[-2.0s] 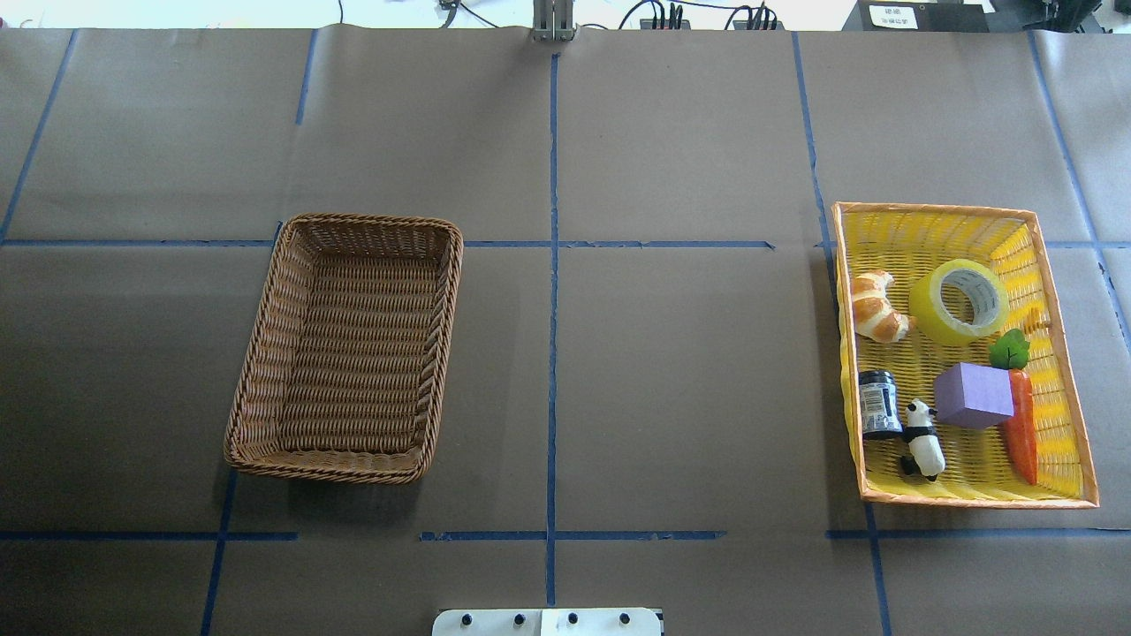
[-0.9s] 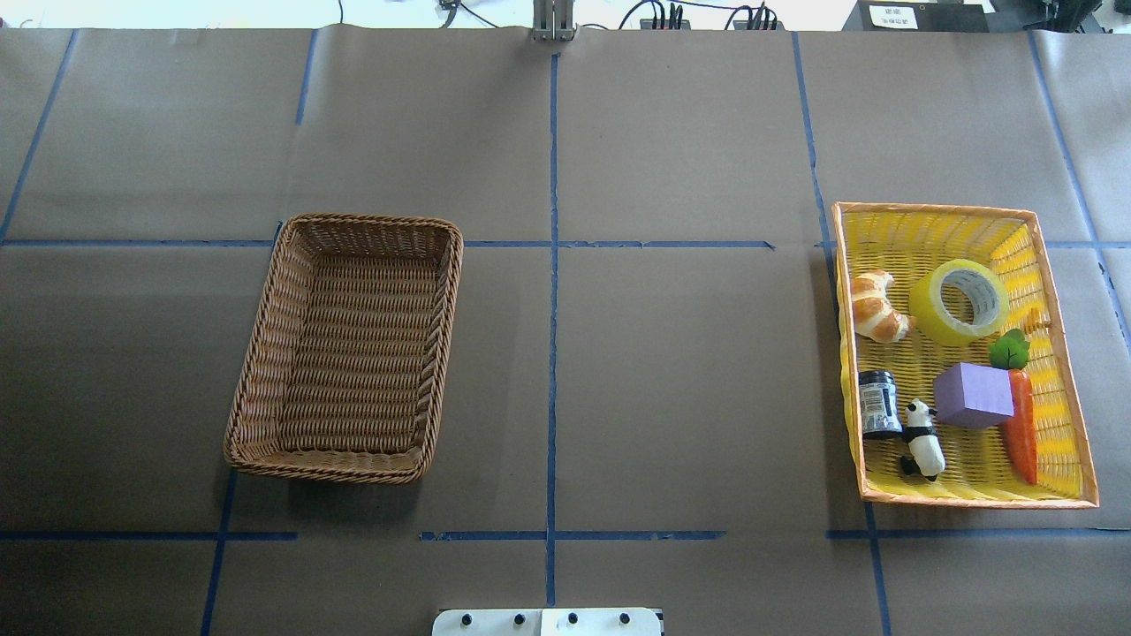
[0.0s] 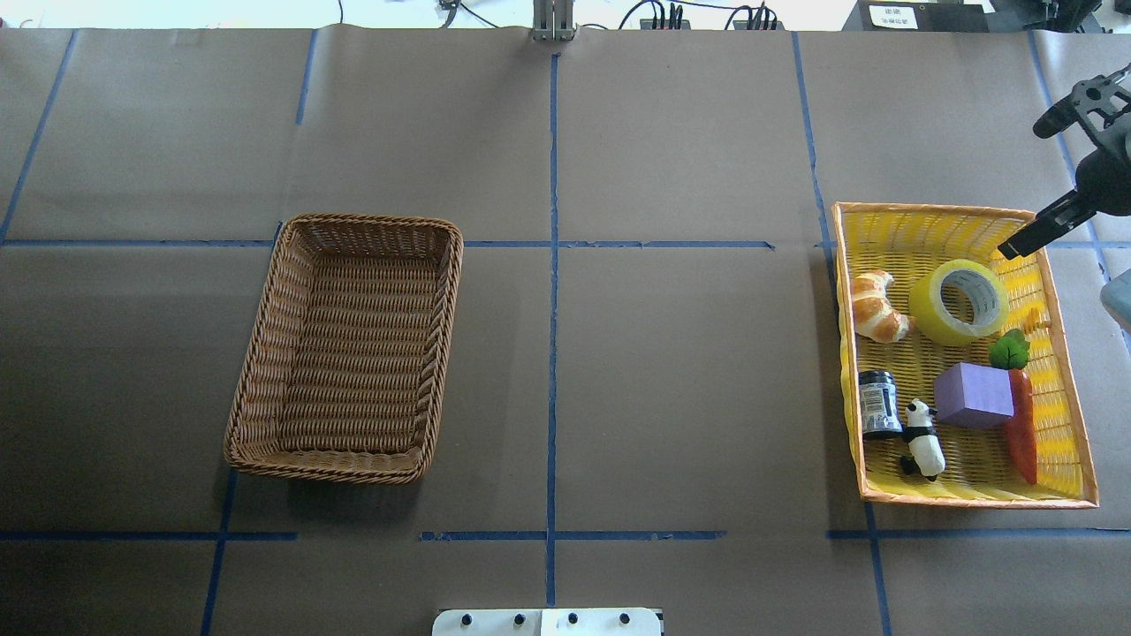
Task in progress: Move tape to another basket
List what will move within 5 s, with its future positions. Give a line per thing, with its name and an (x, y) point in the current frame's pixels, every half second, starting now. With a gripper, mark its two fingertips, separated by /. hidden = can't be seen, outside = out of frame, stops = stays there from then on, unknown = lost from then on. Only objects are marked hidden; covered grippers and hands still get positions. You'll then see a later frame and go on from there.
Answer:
yellow tape roll: (960, 302) (960, 302) (960, 302) (960, 302) (953, 298) (925, 271) (875, 224) (823, 190) (754, 181) (700, 205) (659, 236)
yellow woven basket: (960, 353) (960, 353) (960, 353) (960, 353) (960, 353) (946, 351) (926, 348) stops
toy croissant: (877, 307) (877, 307) (877, 307) (877, 307) (877, 307) (860, 301) (841, 291) (854, 290) stops
purple cube: (974, 396) (974, 396) (974, 396) (974, 396) (974, 396) (965, 389) (953, 378) stops
toy carrot: (1018, 405) (1018, 405) (1018, 405) (1018, 405) (1018, 405) (1007, 392) (991, 375) (991, 375) (991, 375) (991, 375) hidden
robot's left gripper: outside outside outside outside outside outside outside outside (13, 196)/(58, 208) (119, 216)/(155, 218) (193, 223)/(224, 211)
robot's right gripper: (1003, 253)/(1050, 218) (963, 274)/(1008, 242) (957, 295)/(999, 264) (957, 298)/(984, 277) (962, 292)/(971, 285) (943, 268)/(952, 262) (891, 222)/(900, 218) (833, 185)/(844, 182) (757, 186)/(767, 186) (709, 209)/(718, 210) (659, 249)/(665, 251)

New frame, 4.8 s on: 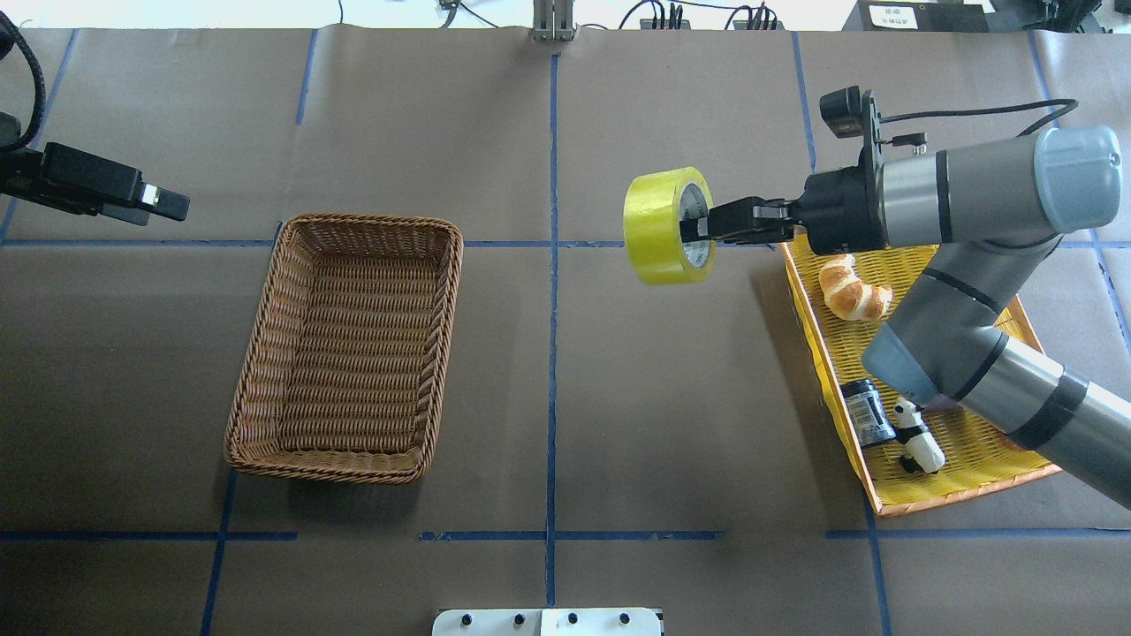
yellow tape roll: (670, 226) (640, 254) (611, 287) (608, 356) (600, 376) (595, 382) (592, 384) (587, 386) (578, 393) (575, 398) (576, 403)
robot's left gripper: (156, 219)/(190, 214) (259, 229)/(281, 198) (332, 271)/(341, 219) (400, 290)/(388, 214) (463, 347)/(456, 274) (517, 392)/(513, 320) (545, 389)/(540, 312) (574, 405)/(569, 326) (595, 403)/(595, 326) (605, 398)/(607, 330) (620, 374)/(621, 356)
robot's right gripper: (674, 234)/(681, 236) (643, 263)/(649, 265) (610, 293)/(615, 296) (598, 358)/(600, 359) (582, 383)/(583, 386) (578, 384)/(580, 387) (576, 388)/(577, 391) (573, 390)/(574, 393) (563, 397)/(564, 399) stops

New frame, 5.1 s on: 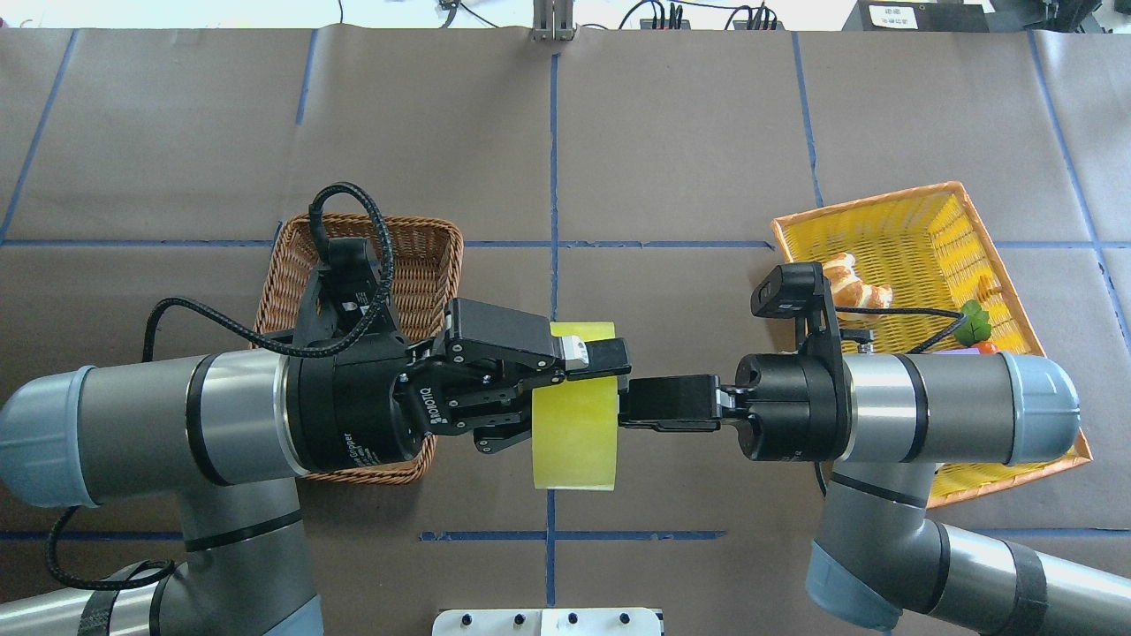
yellow tape roll: (576, 405) (576, 408) (560, 386) (521, 341) (486, 324) (452, 311) (414, 313) (376, 326) (350, 332) (348, 326) (347, 319)
robot's left gripper: (619, 374)/(621, 356) (620, 373)/(620, 356) (606, 352)/(606, 334) (562, 302)/(561, 285) (545, 306)/(551, 294) (500, 307)/(512, 301) (434, 300)/(448, 297) (384, 320)/(399, 320) (361, 328)/(394, 331) (239, 295)/(307, 317) outside/(56, 264)
robot's right gripper: (559, 402)/(561, 406) (575, 399)/(579, 409) (604, 400)/(606, 409) (685, 330)/(698, 344) (812, 216)/(842, 251) (867, 172)/(908, 207) (902, 187)/(958, 198) (1022, 251)/(1081, 236) outside outside outside

